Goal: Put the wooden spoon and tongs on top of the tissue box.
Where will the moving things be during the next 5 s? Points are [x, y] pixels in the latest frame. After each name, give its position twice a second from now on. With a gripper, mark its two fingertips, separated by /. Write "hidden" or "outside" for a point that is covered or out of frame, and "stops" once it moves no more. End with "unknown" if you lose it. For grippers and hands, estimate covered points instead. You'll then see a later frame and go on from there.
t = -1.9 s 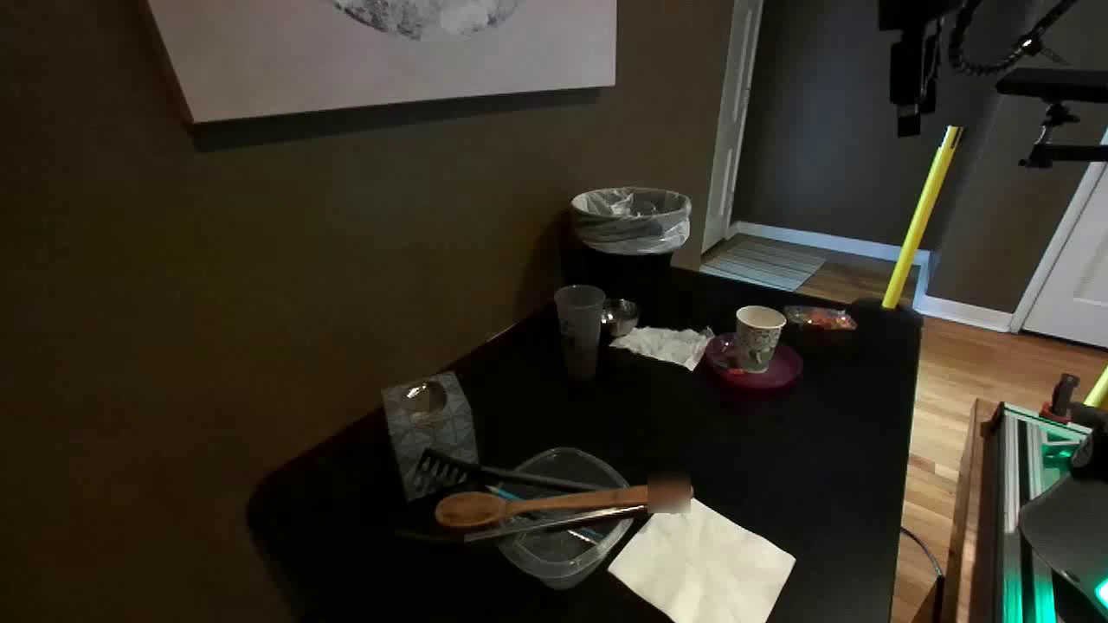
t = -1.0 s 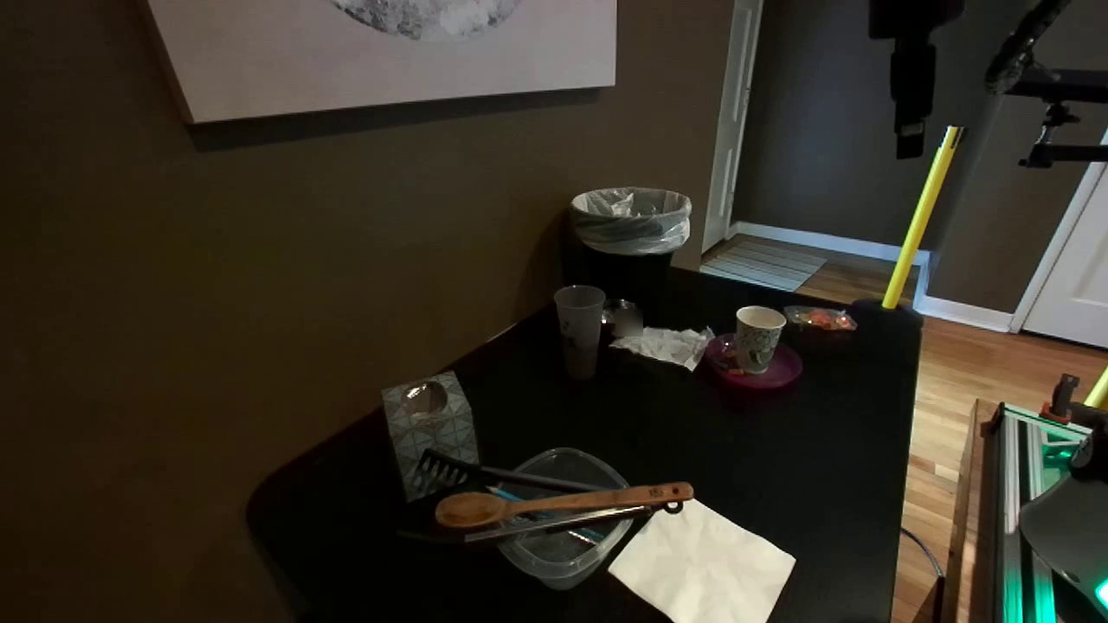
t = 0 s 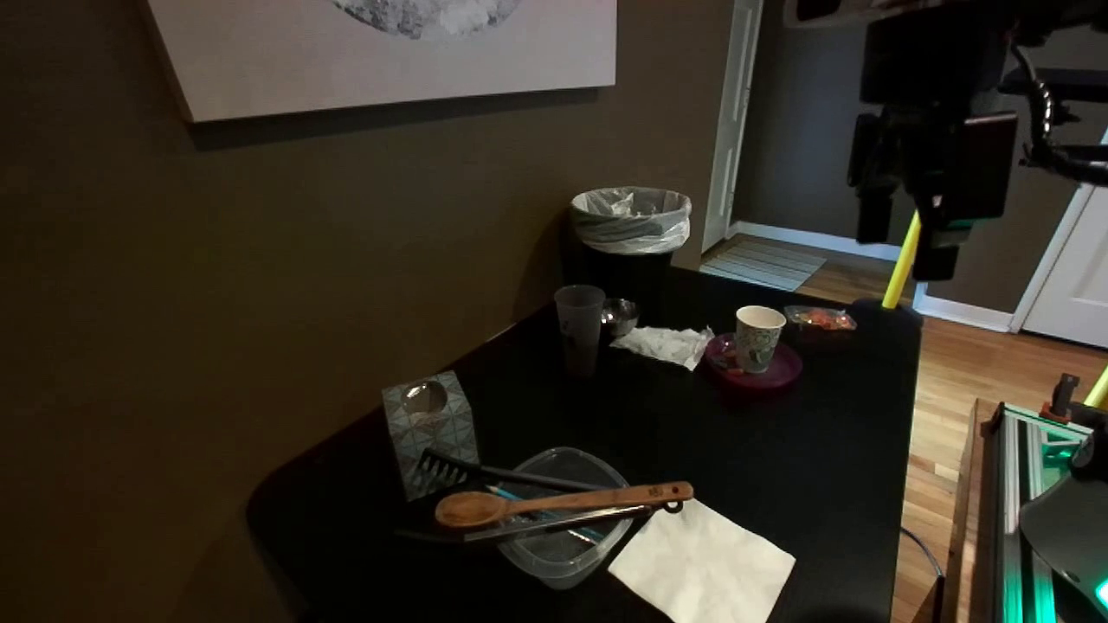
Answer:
gripper: [865, 246]/[920, 281] [698, 373]/[728, 447] [618, 364]/[620, 429] [593, 389]/[593, 453] [591, 426]/[588, 488] [581, 442]/[581, 505] [562, 491]/[564, 554] [540, 471]/[536, 529] [552, 448]/[546, 499] [563, 460]/[566, 511] [576, 463]/[580, 512]

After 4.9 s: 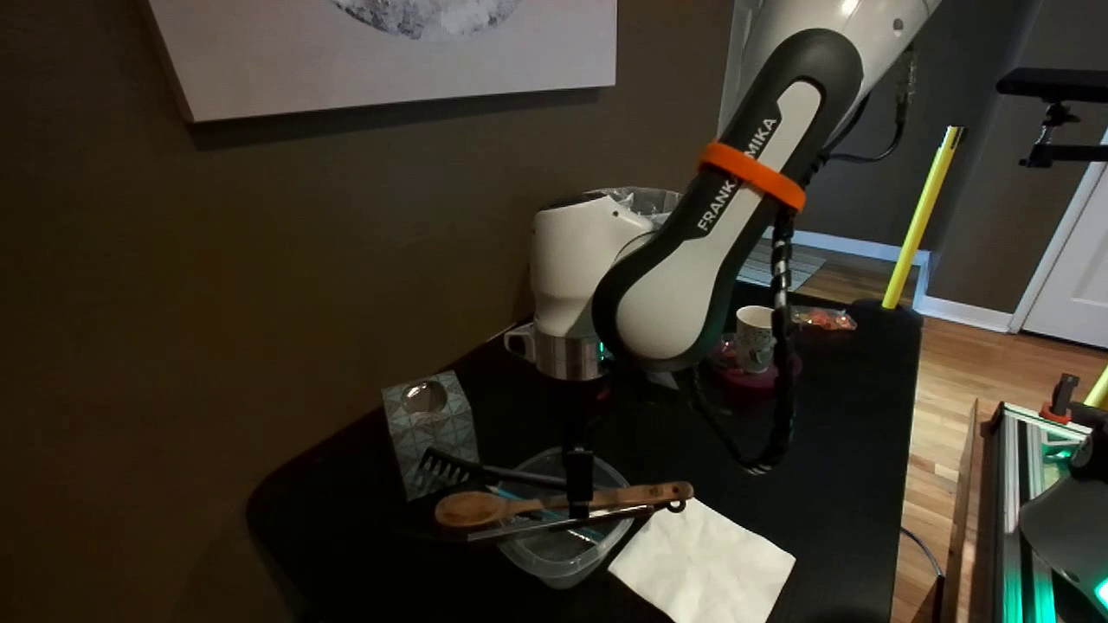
gripper: [575, 463]/[580, 512] [578, 476]/[584, 524] [576, 479]/[586, 529] [574, 480]/[583, 531] [570, 475]/[576, 525] [574, 466]/[579, 516] [576, 467]/[582, 517] [579, 475]/[586, 527] [580, 476]/[587, 528] [576, 470]/[581, 522] [589, 479]/[593, 533]

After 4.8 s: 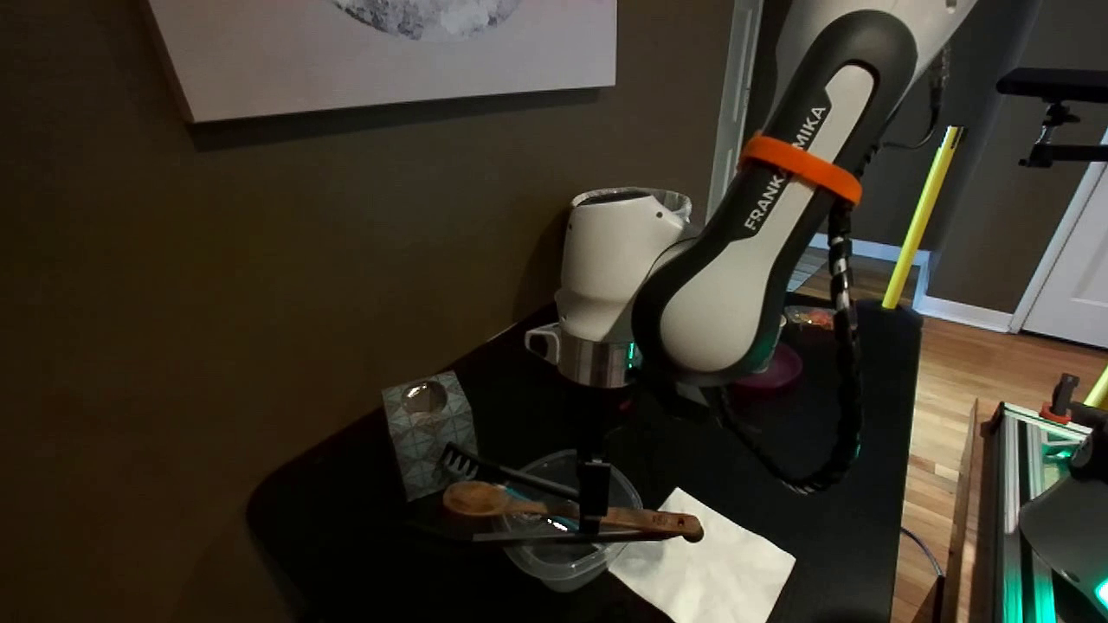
gripper: [585, 474]/[589, 527] [591, 488]/[596, 544] [594, 490]/[599, 546] [594, 492]/[599, 549] [583, 490]/[585, 548] [580, 476]/[580, 531] [583, 477]/[582, 533] [584, 481]/[583, 537] [587, 483]/[584, 539] [608, 486]/[603, 541] [611, 503]/[608, 539]

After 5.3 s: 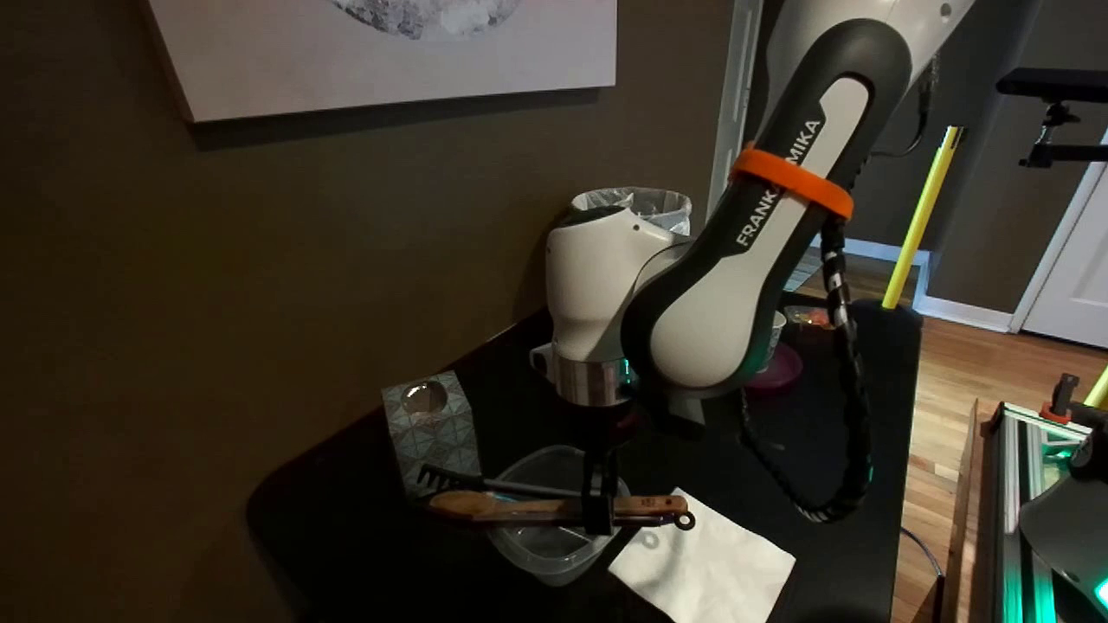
wooden spoon: [554, 509] [544, 504] [525, 494] [515, 472] [498, 454] [470, 438] [435, 421] [401, 403] [359, 382] [332, 370] [330, 368]
black and steel tongs: [542, 502] [534, 507] [520, 499] [511, 479] [494, 462] [462, 447] [420, 430] [378, 413] [334, 394] [307, 383] [315, 381]
gripper: [607, 509]/[605, 534] [595, 505]/[591, 529] [567, 479]/[561, 500] [561, 465]/[553, 484] [549, 442]/[539, 455] [519, 435]/[508, 442] [490, 424]/[477, 427] [468, 408]/[459, 409] [439, 386]/[440, 382] [397, 369]/[394, 369] [407, 366]/[411, 368]

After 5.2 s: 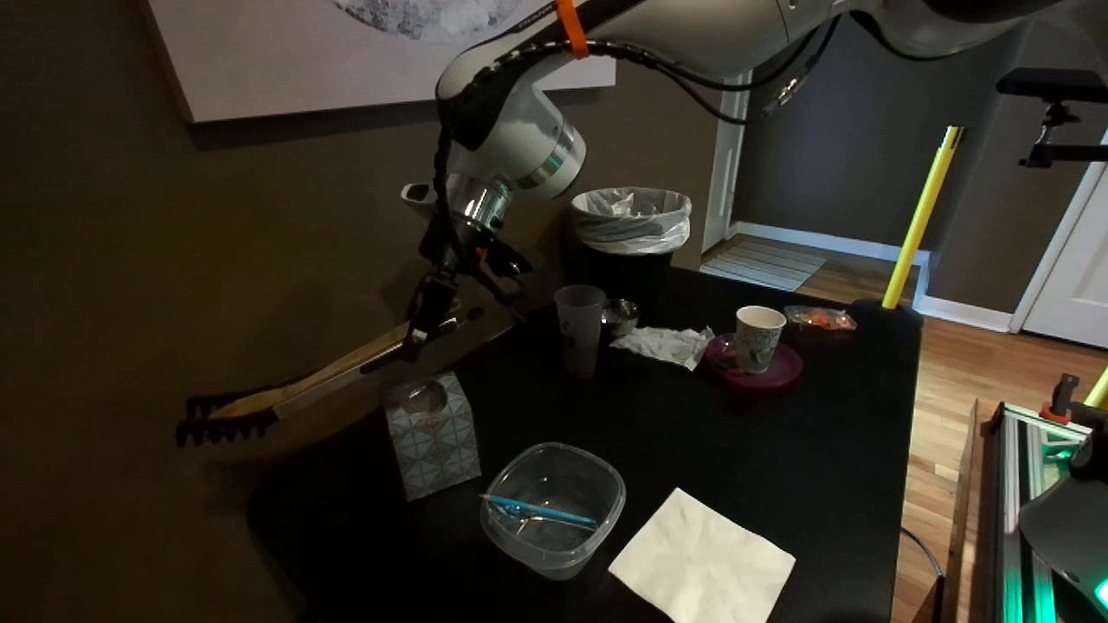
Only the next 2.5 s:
wooden spoon: [332, 367] [336, 365] [353, 367] [383, 379] [400, 391] [407, 396]
black and steel tongs: [322, 381] [327, 377] [346, 378] [378, 387] [396, 398] [398, 405]
gripper: [405, 357]/[409, 361] [400, 356]/[403, 361] [414, 360]/[419, 365] [445, 358]/[451, 362] [459, 372]/[465, 375] [462, 376]/[471, 381]

